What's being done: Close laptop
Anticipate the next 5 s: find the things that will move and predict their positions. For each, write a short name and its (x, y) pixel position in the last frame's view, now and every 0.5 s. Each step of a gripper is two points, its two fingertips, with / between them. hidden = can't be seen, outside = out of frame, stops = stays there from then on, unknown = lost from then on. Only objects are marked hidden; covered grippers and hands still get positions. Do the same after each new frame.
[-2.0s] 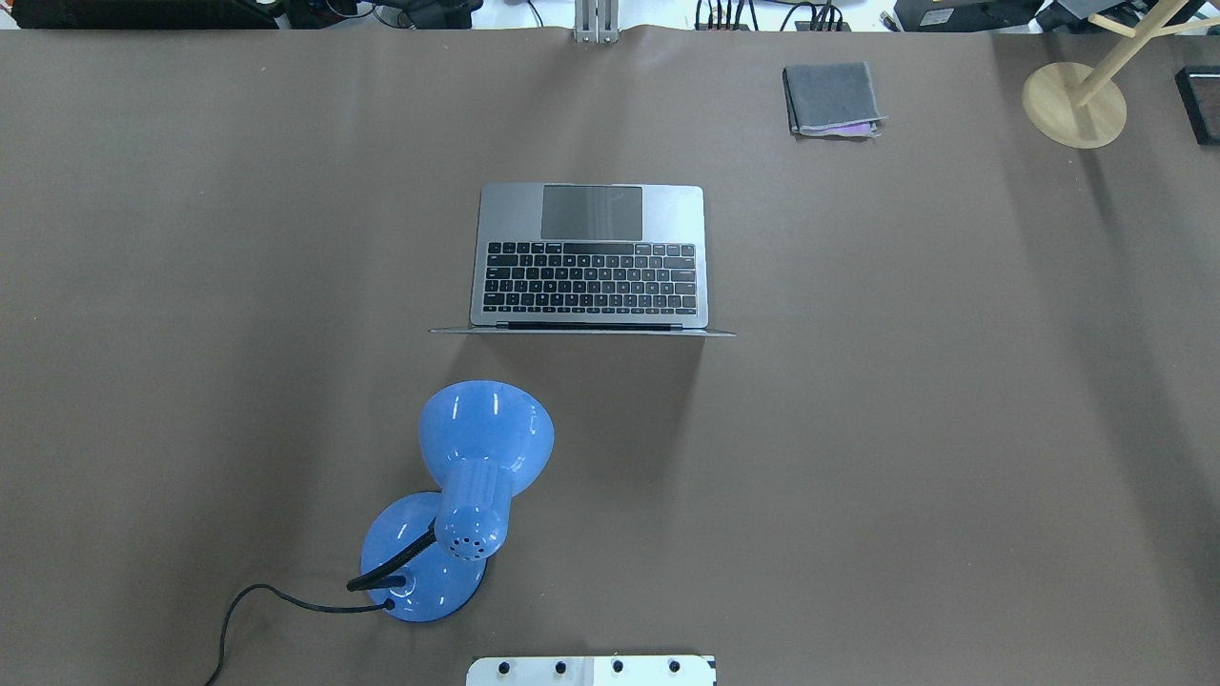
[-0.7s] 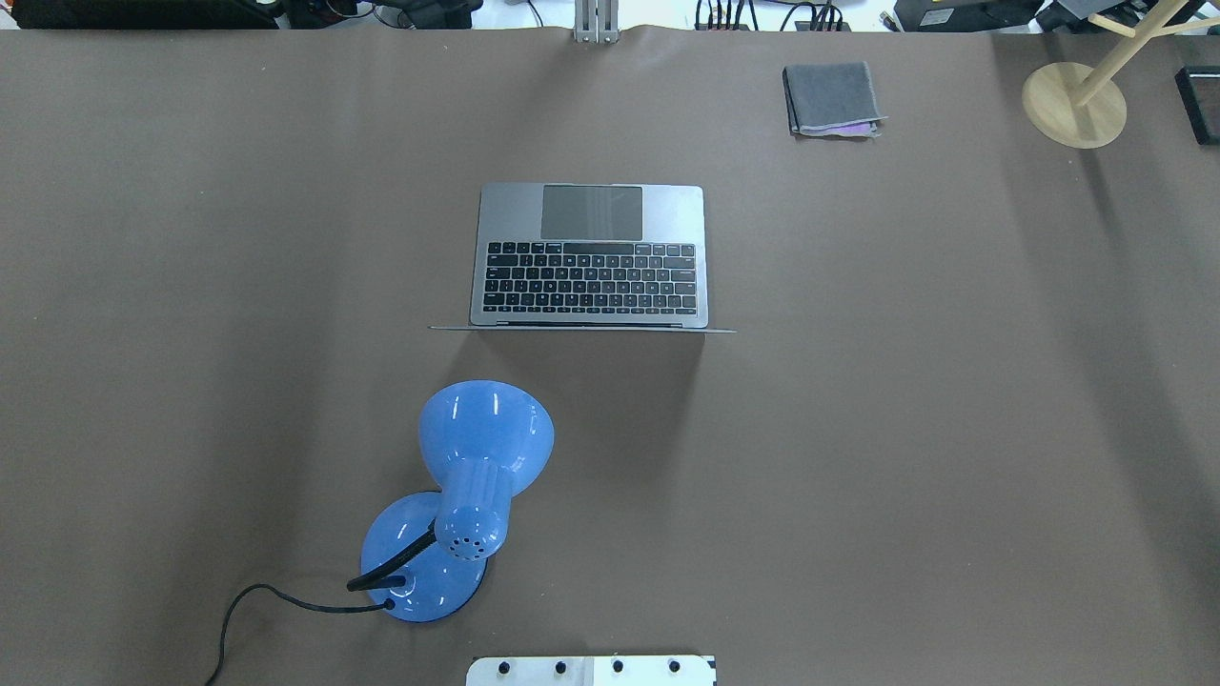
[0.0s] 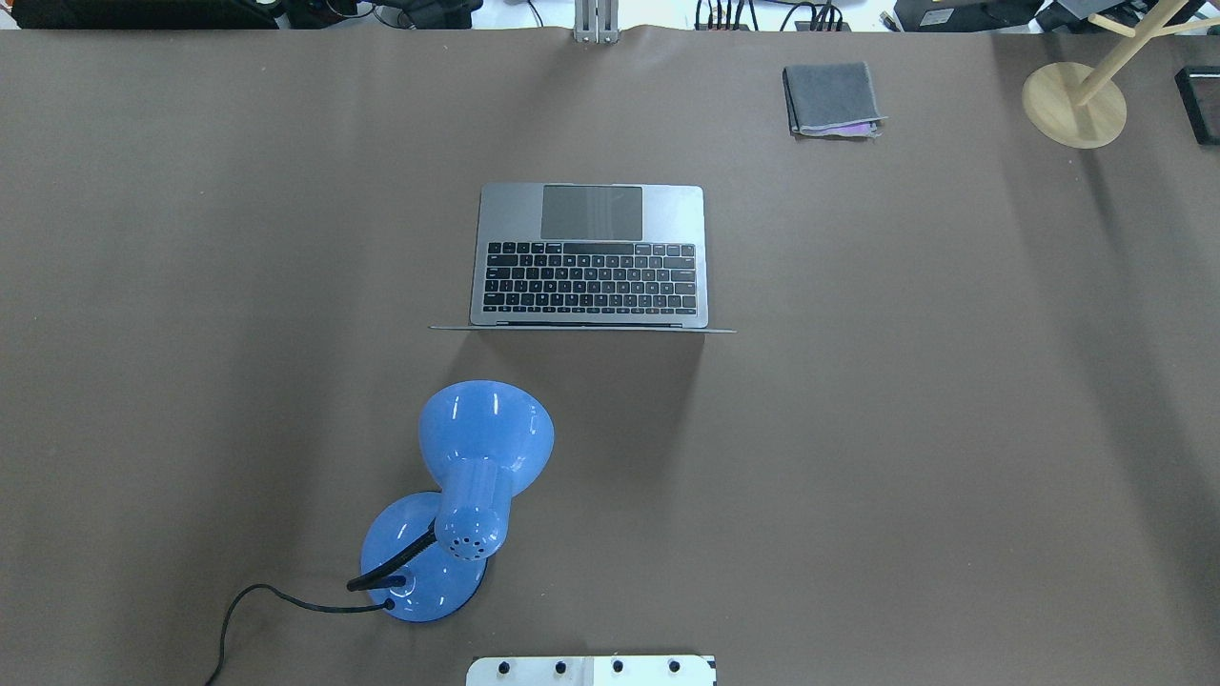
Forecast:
robot's left gripper: outside outside outside/(2, 284) (241, 331)/(243, 330) (350, 394)/(350, 394) (426, 388)/(426, 388) (453, 374)/(453, 374) (467, 361)/(467, 361) (468, 315)/(468, 315) (468, 260)/(468, 260) (485, 216)/(485, 216)
robot's right gripper: outside outside (1138, 320)/(1183, 319) (967, 382)/(967, 382) (827, 432)/(827, 432) (747, 426)/(747, 426) (709, 383)/(709, 383) (697, 351)/(697, 351) (694, 340)/(694, 340) (689, 299)/(689, 299) (691, 227)/(691, 227)

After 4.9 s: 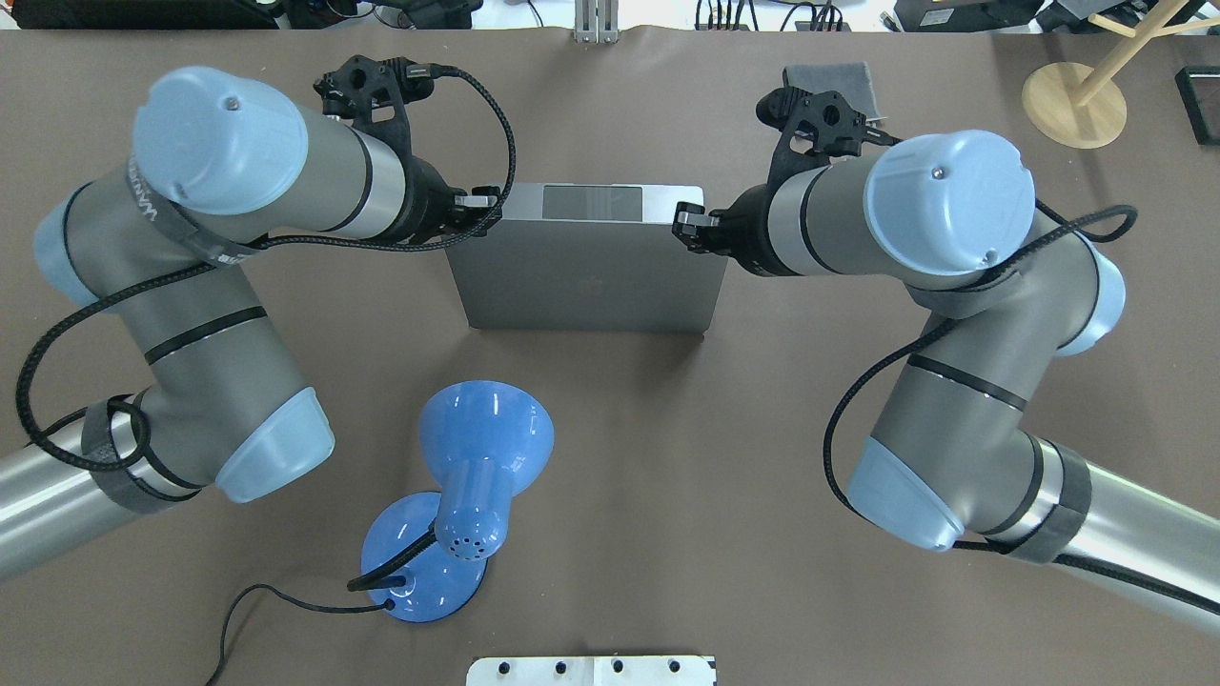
robot's left gripper: (481, 225)/(481, 225) (491, 194)/(491, 194) (492, 172)/(492, 172) (502, 166)/(502, 166) (502, 170)/(502, 170) (501, 175)/(501, 175) (503, 180)/(503, 180) (496, 166)/(496, 166) (340, 154)/(340, 154) (26, 190)/(53, 192) outside
robot's right gripper: (692, 241)/(692, 241) (684, 209)/(684, 209) (676, 179)/(676, 179) (673, 167)/(673, 167) (674, 169)/(674, 169) (671, 187)/(671, 187) (664, 194)/(664, 194) (702, 164)/(702, 164) (907, 143)/(907, 143) (1143, 214)/(1168, 215) outside

